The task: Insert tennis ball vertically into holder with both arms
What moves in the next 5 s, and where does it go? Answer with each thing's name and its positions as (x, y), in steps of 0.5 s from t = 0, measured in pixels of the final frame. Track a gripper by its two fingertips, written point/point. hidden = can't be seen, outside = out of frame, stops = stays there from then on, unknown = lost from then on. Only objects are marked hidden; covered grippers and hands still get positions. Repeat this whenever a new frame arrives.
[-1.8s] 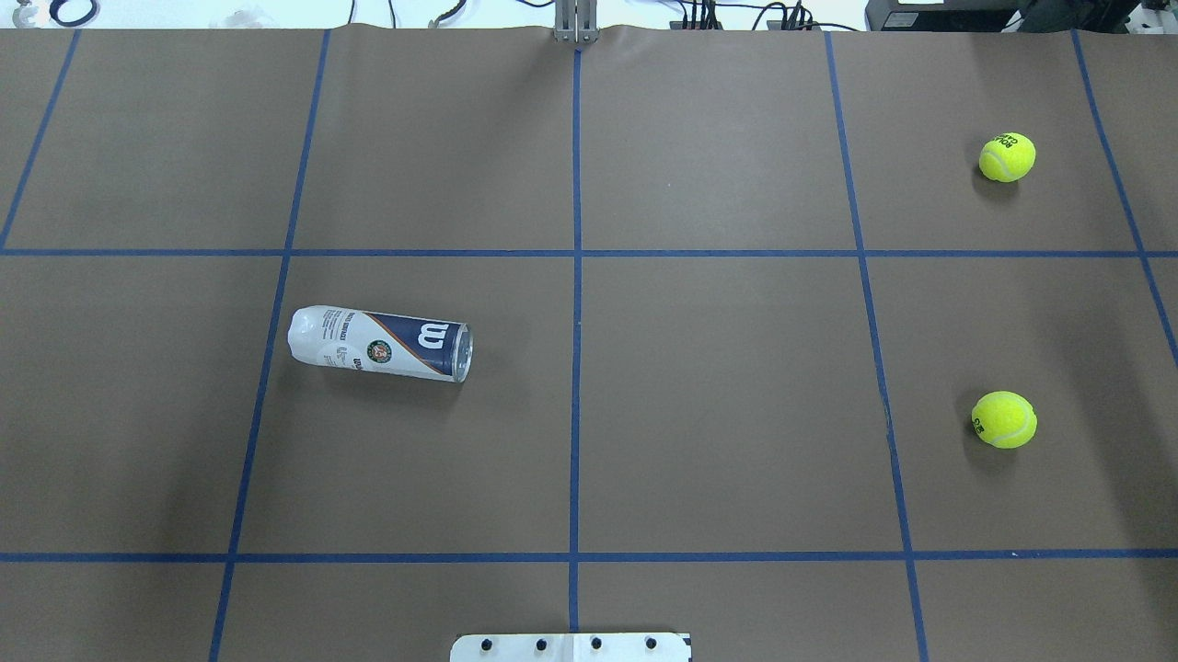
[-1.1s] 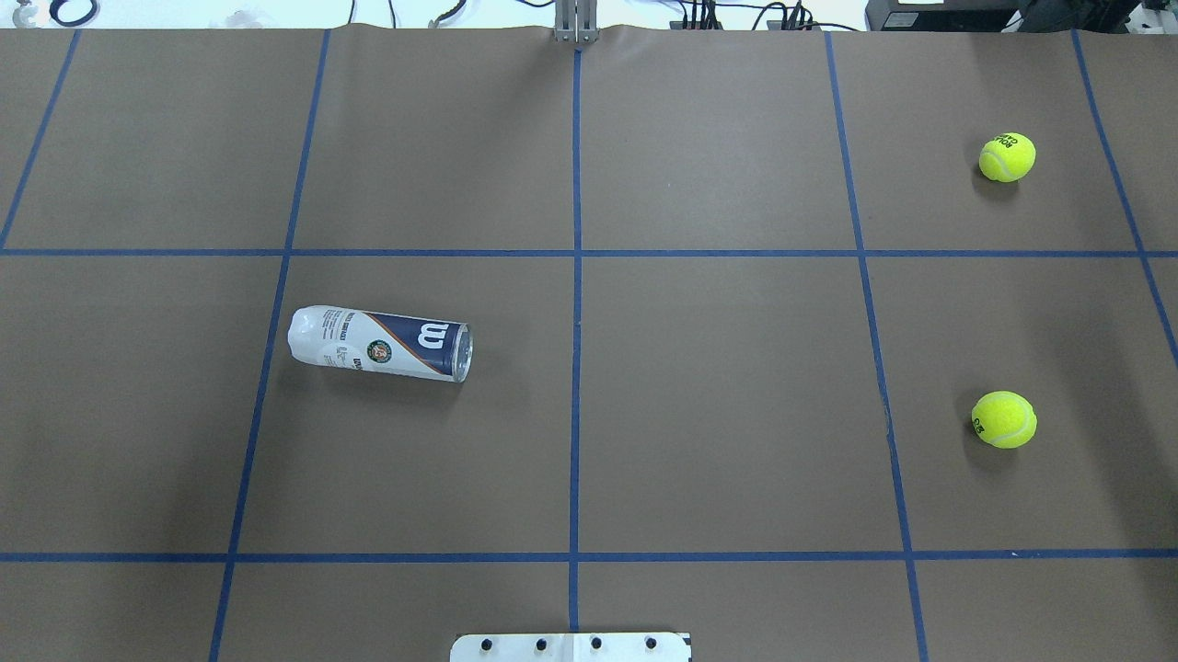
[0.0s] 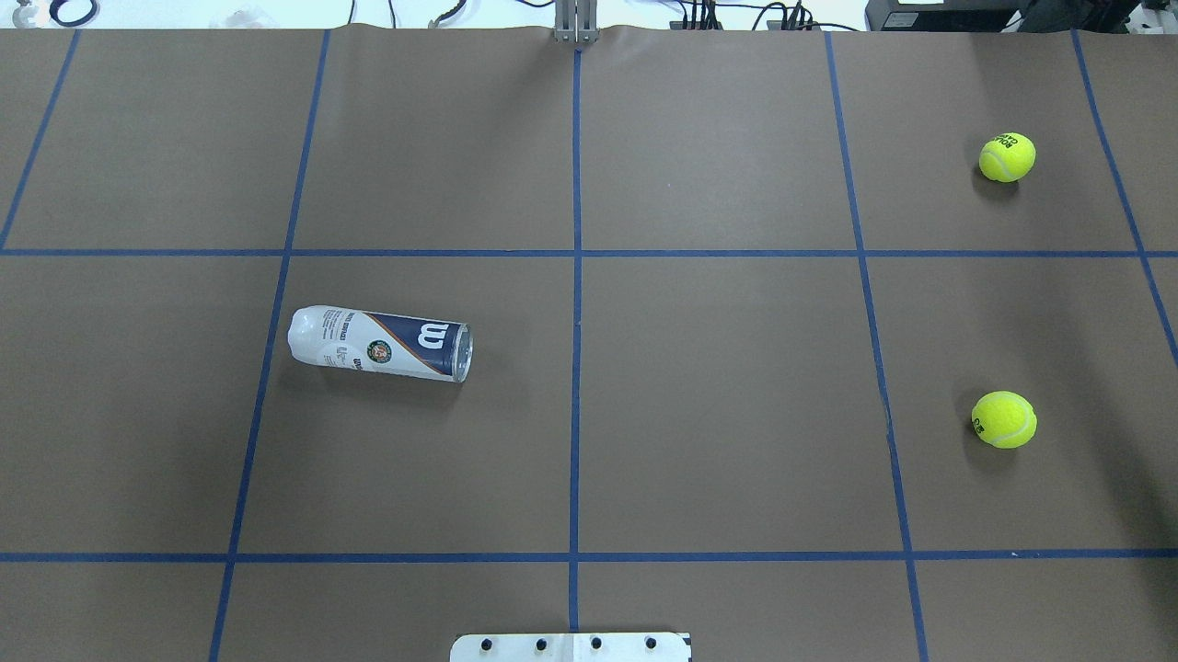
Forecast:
tennis ball can: (381, 344) (381, 344) (381, 344) (381, 344) (381, 344) (381, 344) (381, 344) (381, 344) (381, 355) (381, 357) (421, 338)
robot's left gripper: outside outside (97, 74)/(135, 136) (307, 149)/(329, 216) (403, 233)/(401, 304) (439, 287)/(430, 357) (449, 312)/(438, 381) (460, 322)/(449, 389) (463, 335)/(451, 400) (461, 337)/(451, 394) (473, 319)/(465, 374)

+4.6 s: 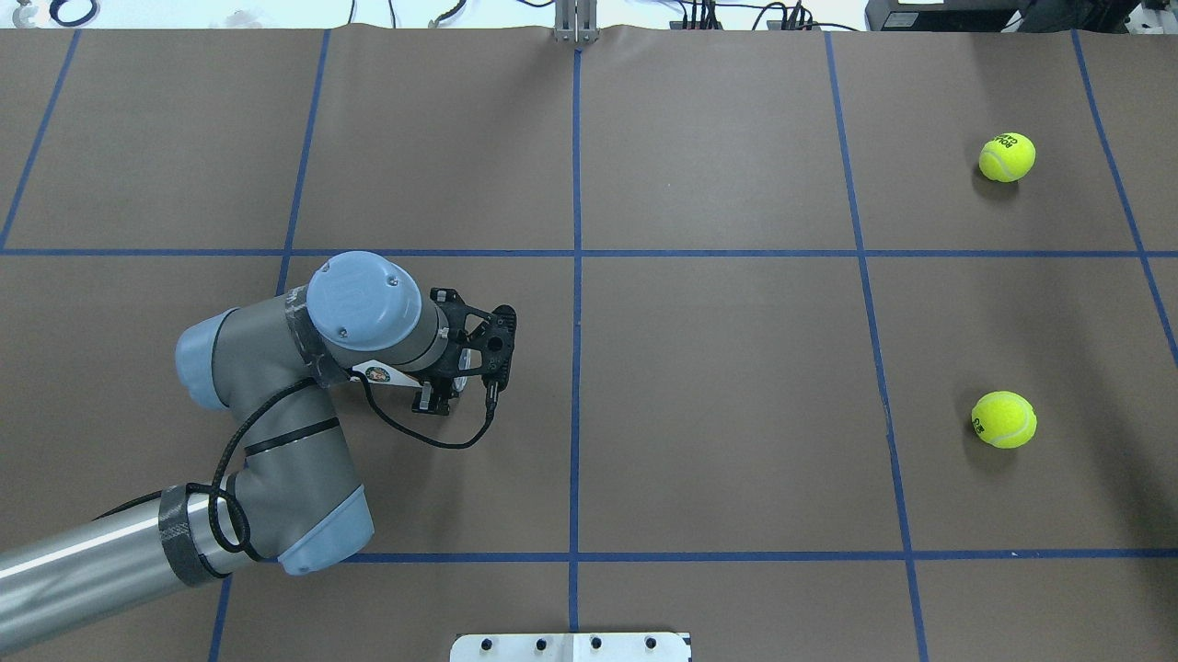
tennis ball can: (381, 357) (432, 333) (483, 308) (547, 252) (602, 176) (581, 188) (569, 213) (587, 239) (584, 239) (580, 243) (576, 247)
robot's left gripper: (461, 337)/(452, 391) (479, 309)/(472, 367) (534, 265)/(543, 332) (584, 186)/(615, 254) (600, 91)/(649, 145) (567, 101)/(613, 146) (560, 148)/(601, 189) (582, 175)/(622, 217) (579, 176)/(620, 220) (561, 180)/(610, 232) (559, 182)/(608, 235)

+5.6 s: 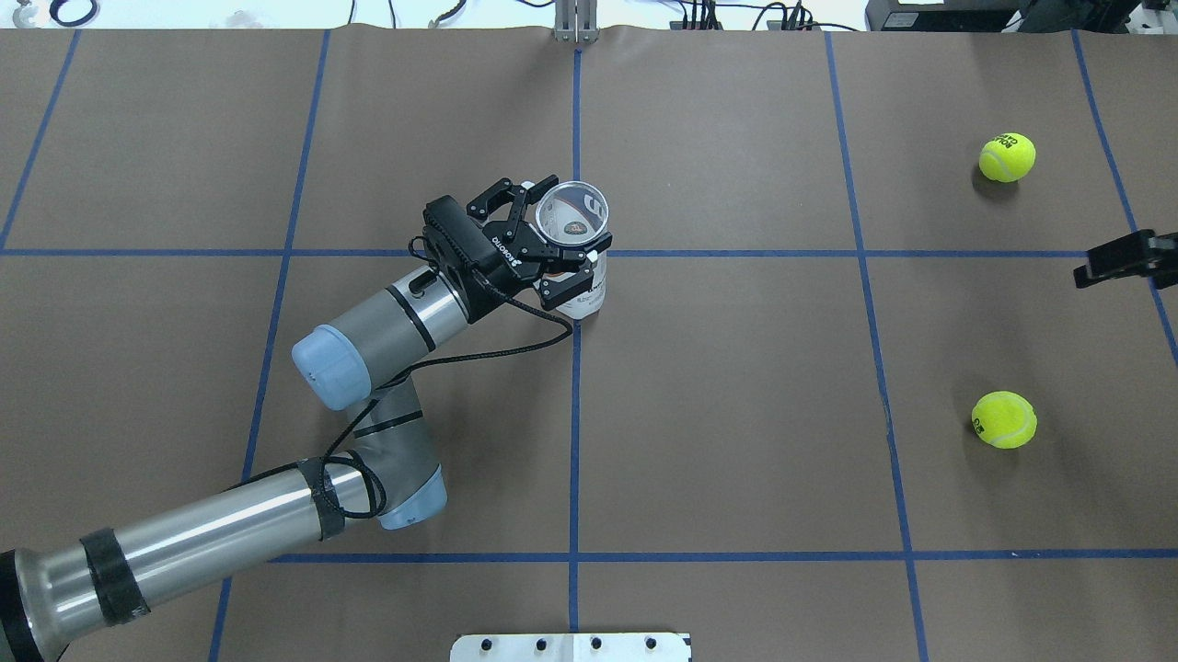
yellow tennis ball: (1003, 419) (1003, 419) (1003, 419) (989, 410) (971, 399) (918, 338) (819, 249) (709, 178) (599, 128) (562, 140) (568, 199)
robot's right gripper: (1083, 278)/(1156, 278) (994, 350)/(1069, 351) (978, 403)/(1053, 400) (975, 422)/(1046, 417) (964, 422)/(1015, 417) (887, 348)/(937, 347) (781, 248)/(837, 254) (675, 182)/(737, 195) (563, 125)/(627, 142) (532, 140)/(596, 156) (517, 134)/(608, 157)

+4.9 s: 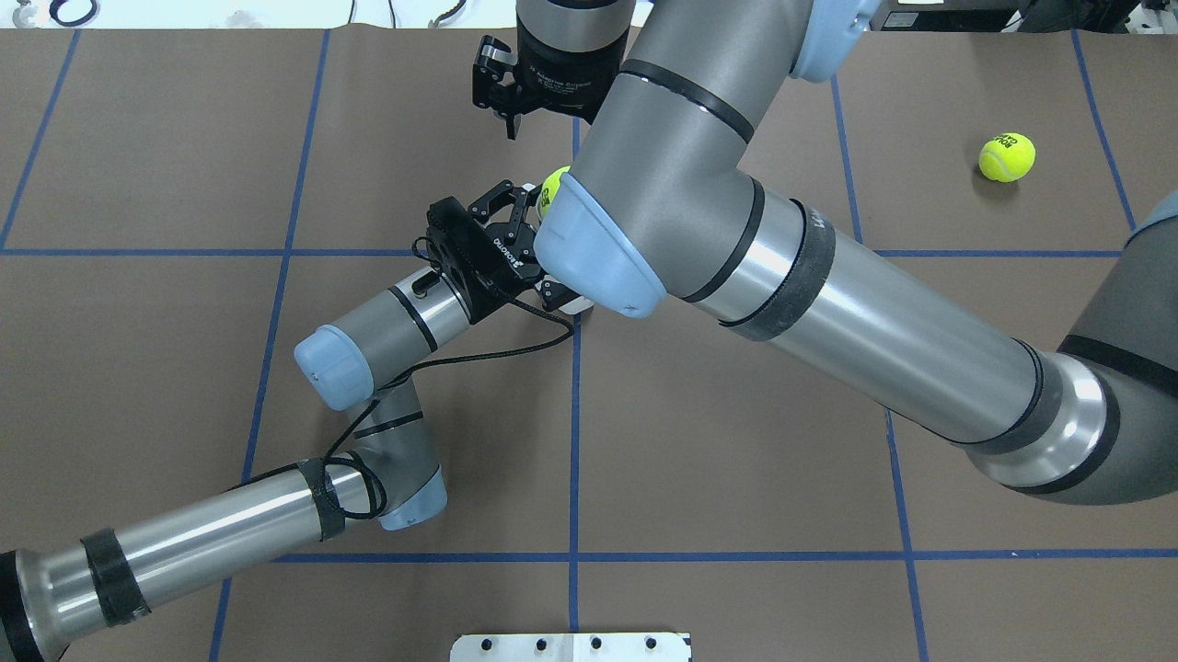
yellow tennis ball: (1007, 156) (1007, 156) (1007, 156) (1007, 156) (1007, 156) (1007, 156) (1015, 156) (1009, 152) (975, 127) (856, 98) (700, 78)
robot's right gripper: (522, 136)/(604, 157) (517, 135)/(608, 157) (571, 124)/(660, 136) (771, 74)/(849, 65) (913, 57)/(977, 40) (970, 109)/(1028, 89) (987, 155)/(1044, 132) (986, 178)/(1037, 156) (947, 141)/(990, 131) (819, 107)/(868, 113) (657, 81)/(715, 103)

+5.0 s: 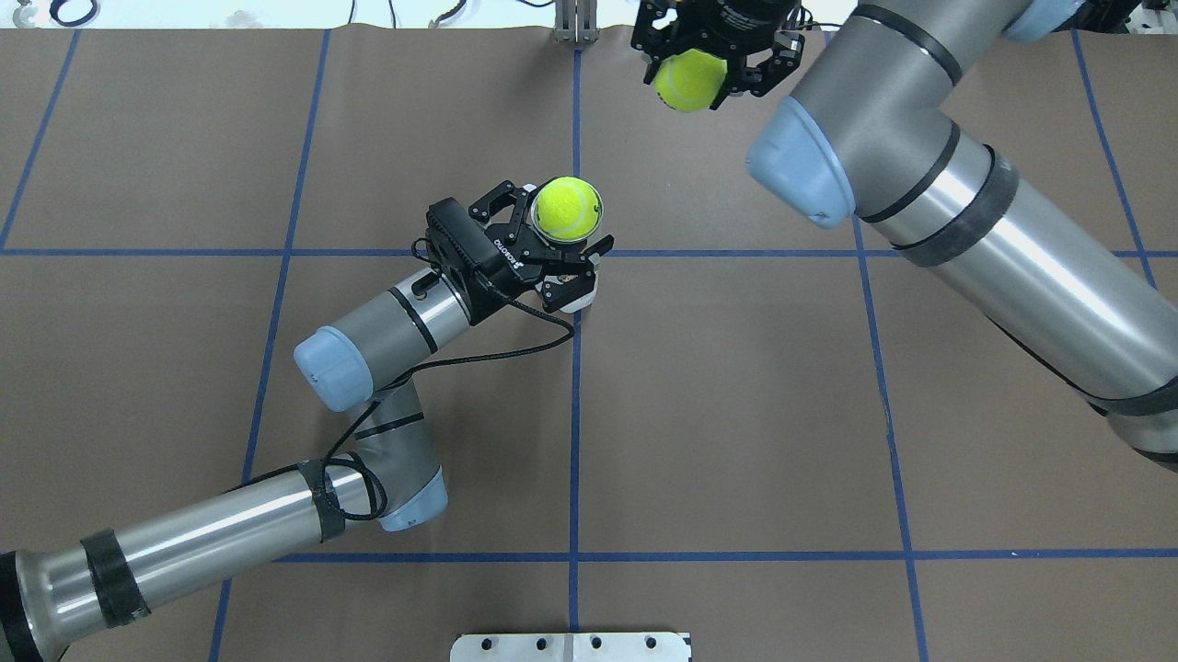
yellow tennis ball: (690, 77) (613, 144) (561, 194) (558, 209) (561, 190) (564, 192) (565, 206) (563, 206) (563, 218) (563, 234) (562, 236)
robot's right gripper: (650, 82)/(708, 104) (547, 144)/(610, 165) (535, 200)/(594, 216) (534, 211)/(593, 224) (539, 191)/(599, 200) (538, 183)/(599, 191) (522, 177)/(607, 189) (529, 176)/(602, 187) (562, 185)/(562, 185) (551, 164)/(579, 169) (576, 96)/(666, 107)

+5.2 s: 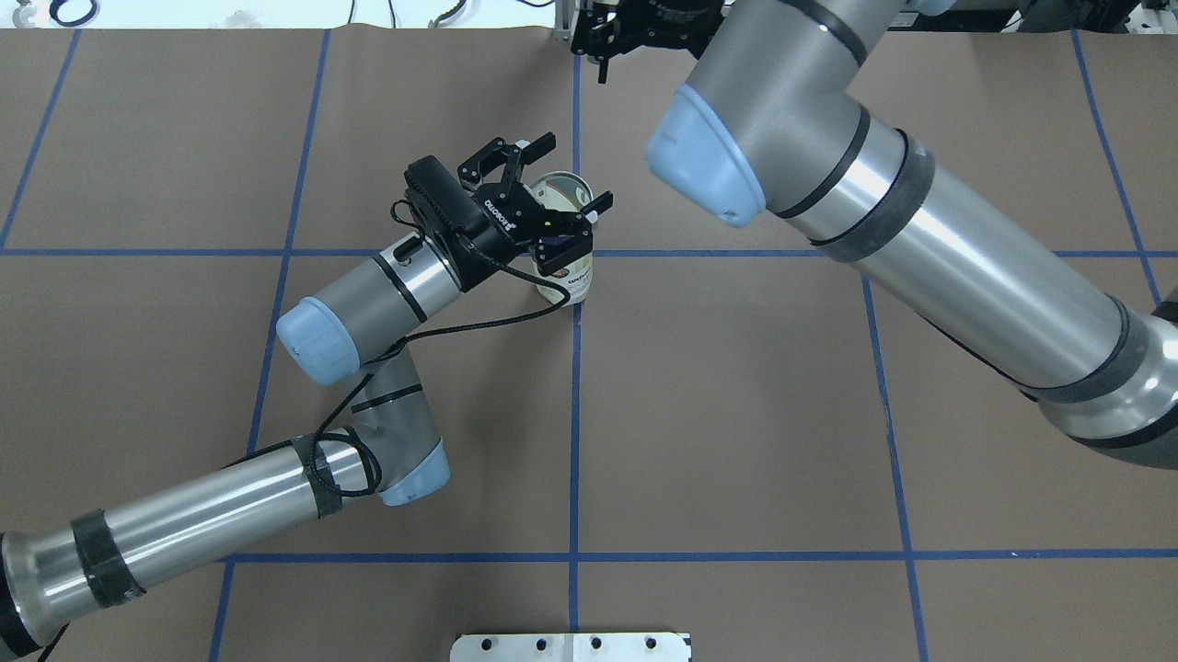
robot's left gripper: (556, 137)/(609, 191) (499, 84)/(555, 137) (346, 83)/(402, 135) (198, 67)/(252, 121) (52, 12)/(108, 68) outside/(0, 64) outside outside outside outside outside
robot's right gripper: (611, 77)/(700, 85) (768, 53)/(851, 51) (994, 87)/(1070, 75) (1175, 161)/outside outside outside outside outside outside stops

